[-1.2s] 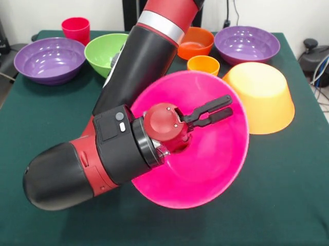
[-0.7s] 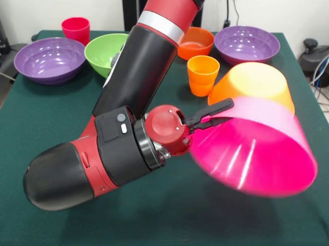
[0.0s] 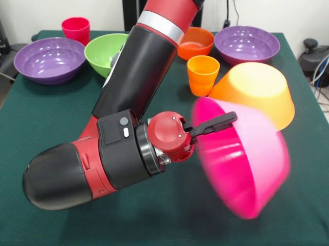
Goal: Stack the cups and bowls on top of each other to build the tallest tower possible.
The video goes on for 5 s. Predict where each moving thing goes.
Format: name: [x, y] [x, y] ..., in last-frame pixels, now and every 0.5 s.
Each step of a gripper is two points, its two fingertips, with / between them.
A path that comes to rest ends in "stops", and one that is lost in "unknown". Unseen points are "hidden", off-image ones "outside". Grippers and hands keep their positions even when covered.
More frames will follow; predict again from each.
large pink bowl: [242, 155] [263, 149] [255, 146] [262, 133] [272, 118] [271, 140] [262, 159] [260, 155] [244, 154] [236, 148] [239, 143]
gripper: [235, 117]/[235, 121] [235, 120]/[235, 120] [235, 119]/[235, 119] [234, 113]/[234, 113] [230, 64]/[230, 64] [252, 131]/[252, 131] [245, 134]/[245, 134] [246, 135]/[246, 135] [215, 140]/[215, 140] [192, 141]/[192, 141] [199, 145]/[199, 145]

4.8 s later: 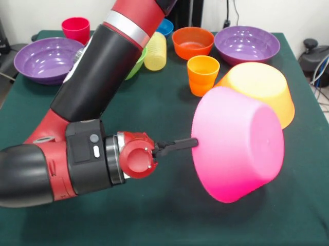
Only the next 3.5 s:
large pink bowl: [238, 144] [240, 142] [232, 138] [233, 152] [222, 180] [221, 181] stops
gripper: [195, 143]/[195, 143] [200, 146]/[200, 146] [204, 147]/[198, 145] [206, 156]/[199, 157] [198, 230]/[190, 230] outside outside outside

